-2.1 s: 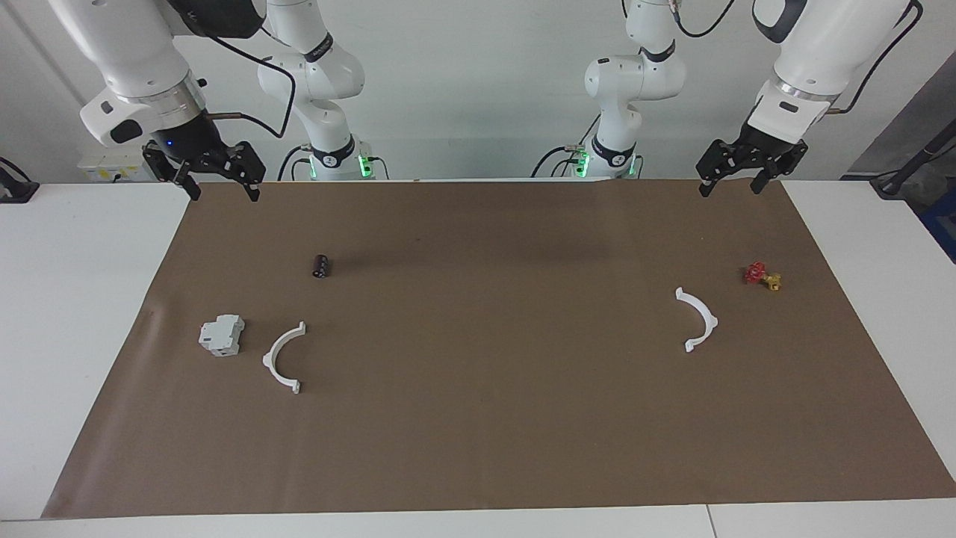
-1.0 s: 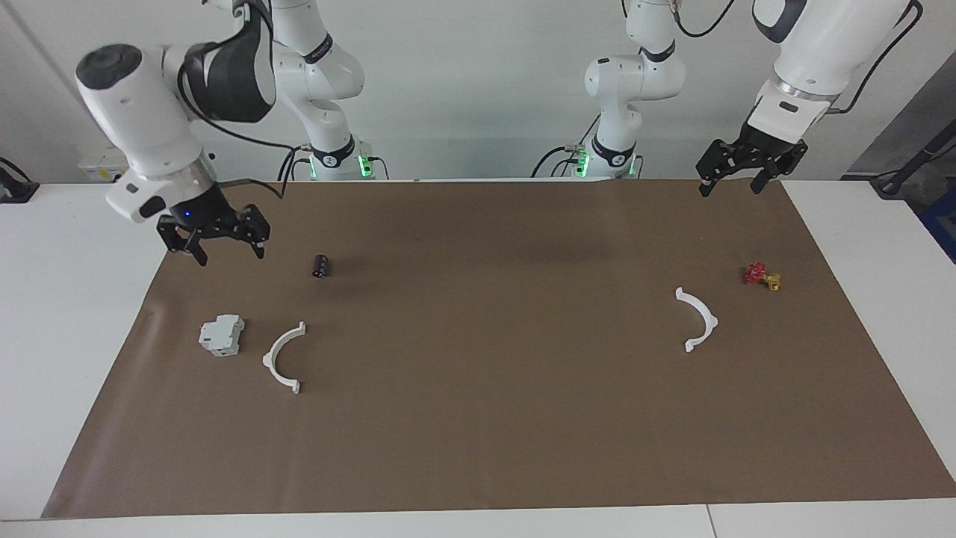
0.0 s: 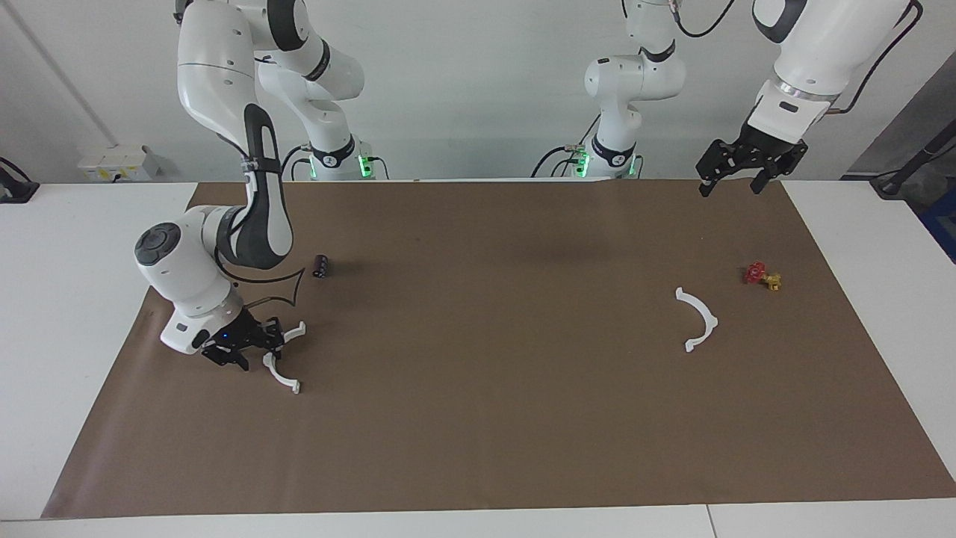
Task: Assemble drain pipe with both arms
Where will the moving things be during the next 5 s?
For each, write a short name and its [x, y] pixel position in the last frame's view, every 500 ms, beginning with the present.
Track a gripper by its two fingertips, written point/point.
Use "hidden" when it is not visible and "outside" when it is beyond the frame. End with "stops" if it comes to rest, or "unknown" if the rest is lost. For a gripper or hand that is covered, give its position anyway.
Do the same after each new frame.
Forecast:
white half-ring pipe clamp: [282, 357] [280, 354] [310, 344] [412, 324] [475, 313] stops
robot's left gripper: [708, 192]/[756, 188] [708, 192]/[756, 188] [708, 192]/[756, 188] [708, 192]/[756, 188] [708, 192]/[756, 188] [708, 192]/[756, 188] [708, 192]/[756, 188] [708, 192]/[756, 188] [708, 192]/[756, 188] [708, 192]/[756, 188] [710, 238]/[755, 233]
robot's right gripper: [246, 367]/[278, 356] [262, 366]/[271, 363] [288, 351]/[299, 349] [399, 325]/[409, 324] [458, 317]/[467, 316] [458, 315]/[467, 315] [458, 315]/[466, 314] [458, 314]/[467, 314] [458, 315]/[467, 314] [449, 312]/[476, 310] [389, 301]/[434, 302]

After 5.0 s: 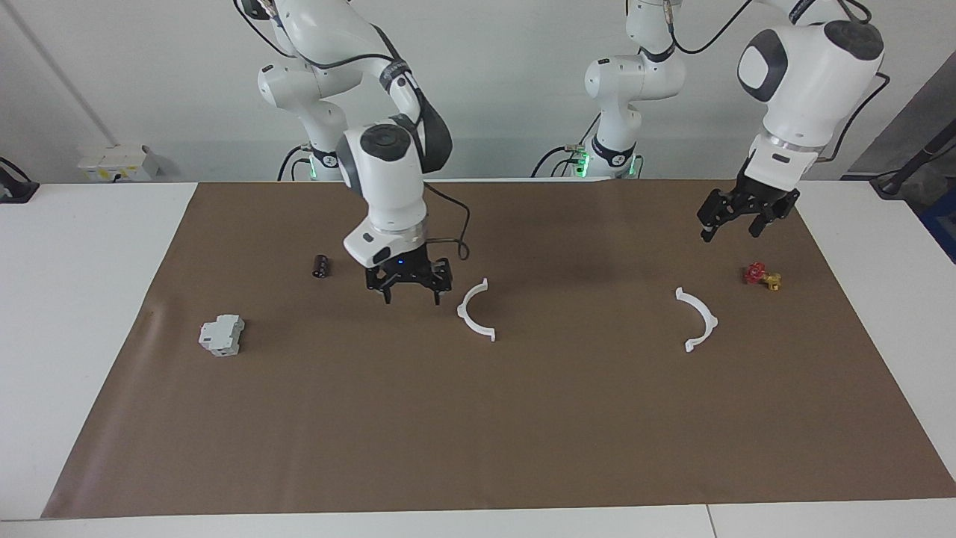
white half-ring pipe clamp: [698, 318] [698, 318] [698, 318] [698, 318] [698, 318] [698, 317] [700, 314] [708, 275] [669, 253] [592, 271] [543, 291]
robot's left gripper: [710, 238]/[755, 233] [697, 305]/[735, 298] [688, 318]/[723, 310] [688, 317]/[722, 309] [691, 316]/[724, 308] [704, 316]/[708, 315] [707, 312]/[710, 312] [719, 263]/[722, 263] [696, 246]/[699, 245] [593, 262]/[595, 261] [537, 285]/[539, 283]
robot's right gripper: [389, 301]/[434, 302] [260, 279]/[308, 287] [208, 209]/[263, 213] [204, 190]/[260, 192] [191, 188]/[247, 190] stops

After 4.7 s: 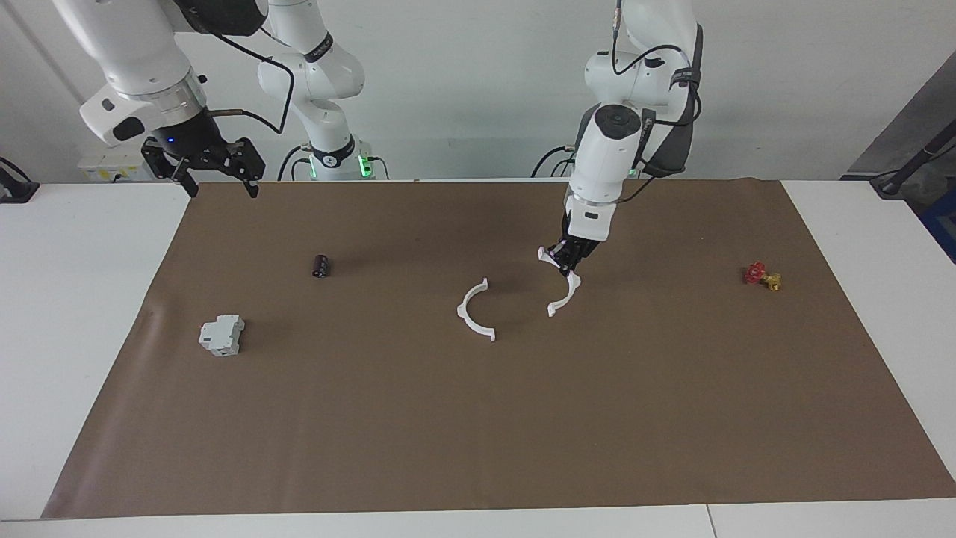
white half-ring pipe clamp: [562, 281] [526, 299] [515, 307] [511, 308] stops
robot's left gripper: [565, 275]/[567, 274] [518, 293]/[520, 291] [517, 299]/[520, 297] [512, 301]/[515, 299] [510, 301]/[513, 299] [510, 301]/[513, 299] [509, 300]/[511, 299] [500, 307]/[525, 292] [497, 307]/[527, 289] [520, 287]/[553, 267] [665, 210]/[711, 195]

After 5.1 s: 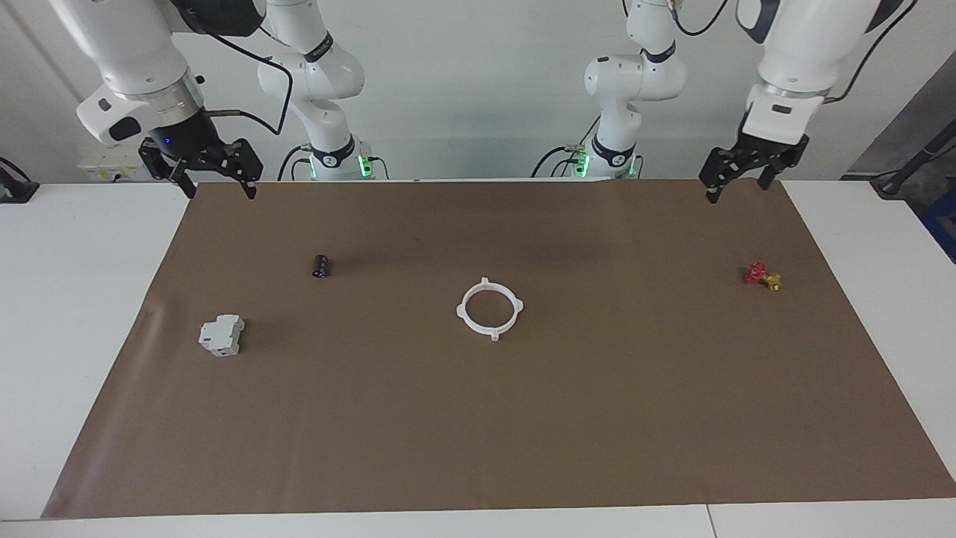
robot's left gripper: [715, 198]/[763, 185] [771, 177]/[821, 169] [721, 201]/[769, 199] [731, 199]/[780, 197] [725, 197]/[776, 196] [727, 199]/[777, 197] [717, 200]/[768, 199] [710, 208]/[760, 206] [718, 202]/[769, 200] stops

